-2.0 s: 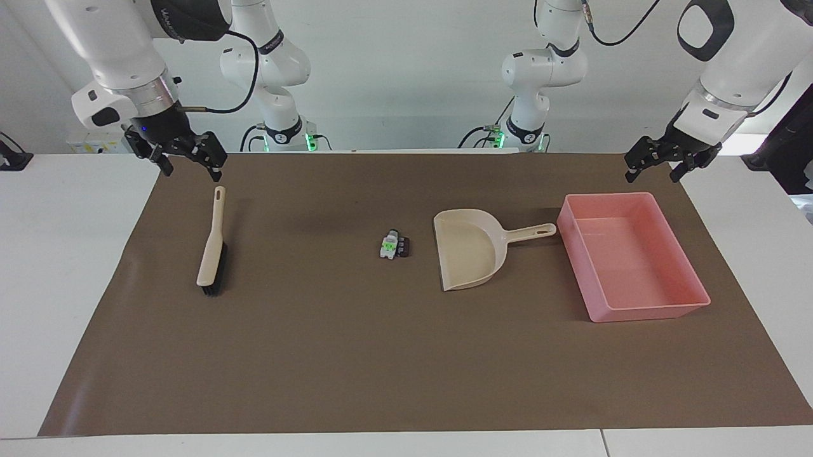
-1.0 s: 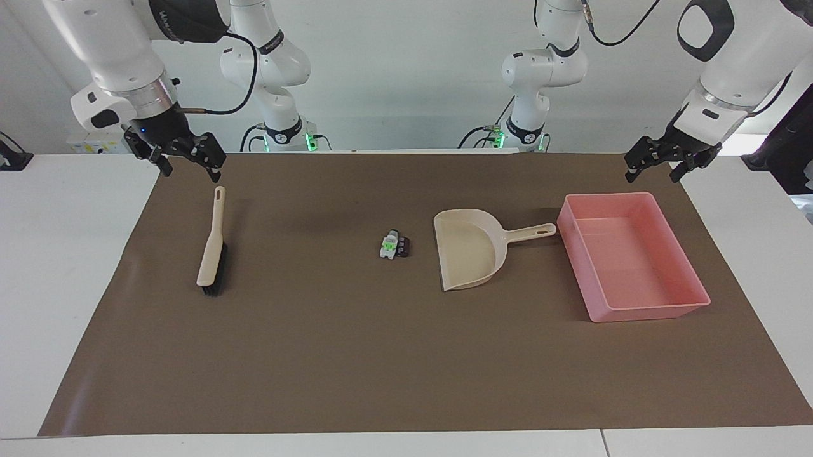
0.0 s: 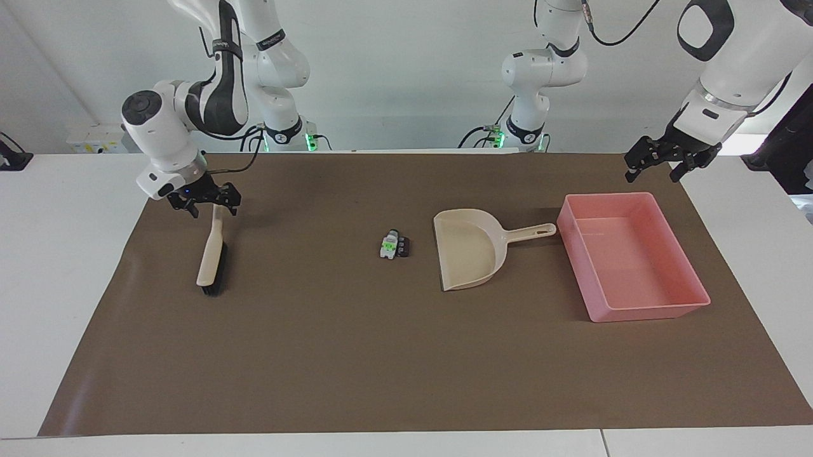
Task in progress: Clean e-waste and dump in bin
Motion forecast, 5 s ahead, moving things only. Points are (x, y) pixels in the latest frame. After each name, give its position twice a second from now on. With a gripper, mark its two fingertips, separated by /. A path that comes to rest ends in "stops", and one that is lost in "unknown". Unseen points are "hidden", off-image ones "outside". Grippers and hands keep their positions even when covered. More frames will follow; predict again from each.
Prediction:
beige hand brush: (213, 248) (213, 248) (213, 248) (213, 248) (214, 248) (218, 249) (248, 247) (289, 238) (314, 233) (341, 226) (353, 226)
robot's left gripper: (633, 178)/(675, 177) (633, 178)/(675, 177) (633, 178)/(675, 177) (633, 178)/(675, 177) (633, 178)/(675, 177) (597, 173)/(640, 190) (565, 174)/(595, 201) (530, 193)/(551, 221) (515, 215)/(532, 241) (514, 220)/(529, 246) (516, 225)/(529, 249)
robot's right gripper: (195, 214)/(231, 212) (202, 216)/(236, 215) (205, 217)/(234, 216) (212, 218)/(230, 217) (218, 217)/(227, 217) (220, 216)/(229, 216) (249, 212)/(259, 212) (288, 205)/(297, 205) (310, 201)/(319, 201) (334, 196)/(344, 196) (346, 196)/(355, 196)

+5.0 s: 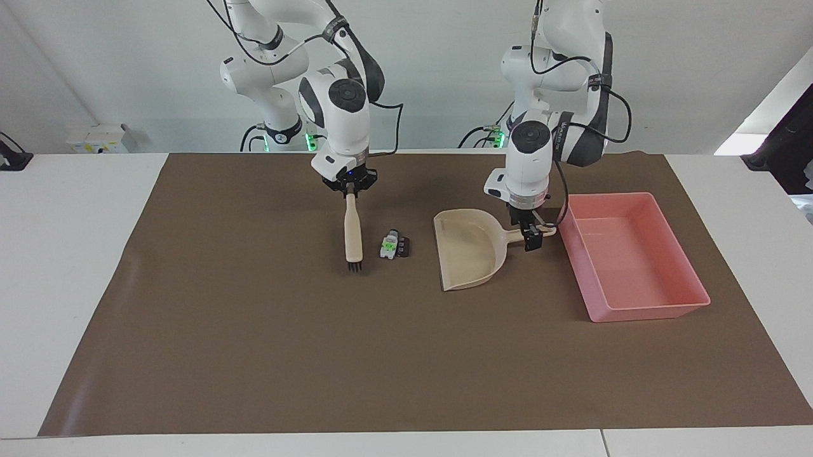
beige hand brush: (353, 226) (356, 227) (359, 229) (368, 231) (373, 229) (400, 225) (436, 218) (427, 212) (388, 213) (306, 236) (231, 244)
beige dustpan: (475, 246) (475, 246) (479, 255) (487, 247) (476, 245) (461, 246) (460, 245) (460, 246) (460, 249) (471, 252) (502, 246)
grey and green electronic switch: (389, 245) (389, 245) (389, 245) (389, 245) (392, 244) (413, 238) (449, 234) (453, 236) (453, 240) (465, 240) (493, 233)
small black electronic component: (403, 248) (403, 248) (403, 248) (403, 248) (404, 248) (424, 248) (456, 252) (465, 257) (468, 261) (473, 260) (498, 254)
robot's left gripper: (516, 225)/(529, 249) (516, 230)/(526, 249) (518, 236)/(524, 246) (528, 223)/(532, 233) (520, 225)/(524, 235) (504, 230)/(506, 240) (503, 229)/(506, 239) (505, 232)/(508, 242) (500, 236)/(503, 246) (515, 234)/(519, 244) (553, 226)/(558, 237)
robot's right gripper: (346, 196)/(355, 196) (349, 198)/(358, 197) (353, 199)/(362, 199) (359, 201)/(368, 201) (367, 201)/(375, 200) (395, 200)/(404, 198) (433, 193)/(441, 191) (421, 185)/(429, 183) (384, 187)/(393, 187) (305, 205)/(315, 205) (221, 209)/(231, 208)

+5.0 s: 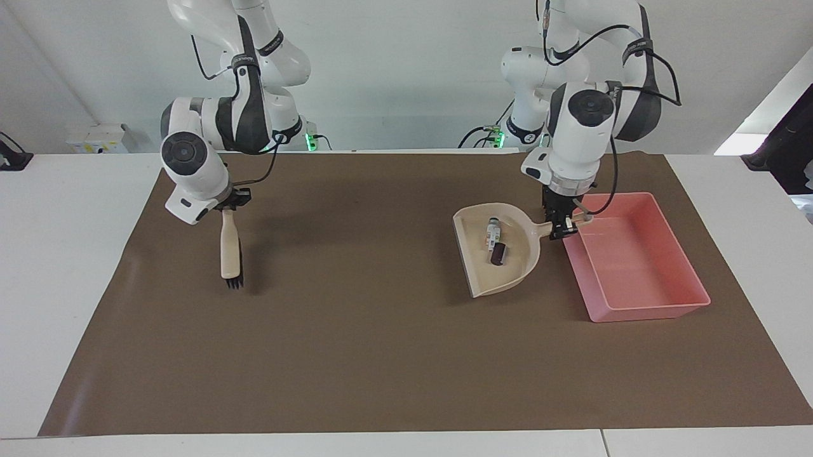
beige hand brush: (231, 244) (200, 237) (212, 239) stops
beige dustpan: (502, 246) (561, 235) (621, 225) (661, 225) (671, 220) (649, 215) (597, 215) (514, 215) (454, 219) (430, 228) (429, 235)
grey and green electronic switch: (493, 234) (549, 221) (609, 212) (614, 231) (611, 243) (610, 245) hidden (610, 245) stops
small black electronic component: (498, 254) (556, 243) (616, 234) (605, 251) hidden hidden hidden hidden hidden hidden hidden
robot's left gripper: (552, 226)/(557, 237) (615, 214)/(621, 225) (678, 200)/(686, 211) (716, 190)/(724, 201) (724, 184)/(731, 195) (708, 181)/(715, 193) (649, 186)/(655, 198) (554, 190)/(557, 202) (488, 191)/(490, 202) (458, 201)/(460, 211) (459, 211)/(461, 222)
robot's right gripper: (221, 209)/(232, 208) (199, 206)/(209, 205) (212, 209)/(221, 208) (212, 210)/(226, 209) (193, 211)/(229, 209) (162, 200)/(207, 201) (143, 145)/(188, 154) (149, 151)/(194, 159) (145, 157)/(190, 165) stops

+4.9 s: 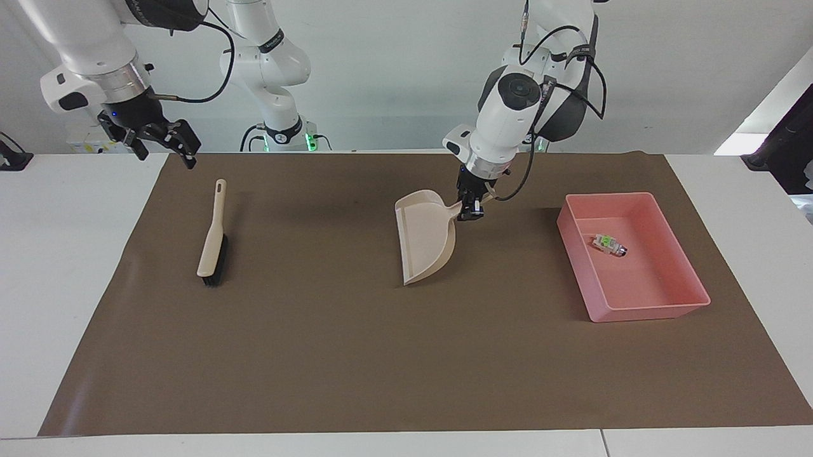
beige dustpan: (428, 234) (430, 239) (434, 244) (442, 244) stops
robot's left gripper: (460, 208)/(462, 219) (462, 215)/(464, 226) (473, 224)/(475, 234) (483, 227)/(485, 238) (484, 227)/(487, 237) (479, 219)/(490, 239) (488, 204)/(509, 229) (537, 193)/(574, 200) (601, 180)/(643, 180) (621, 179)/(663, 178) (620, 178)/(662, 177)

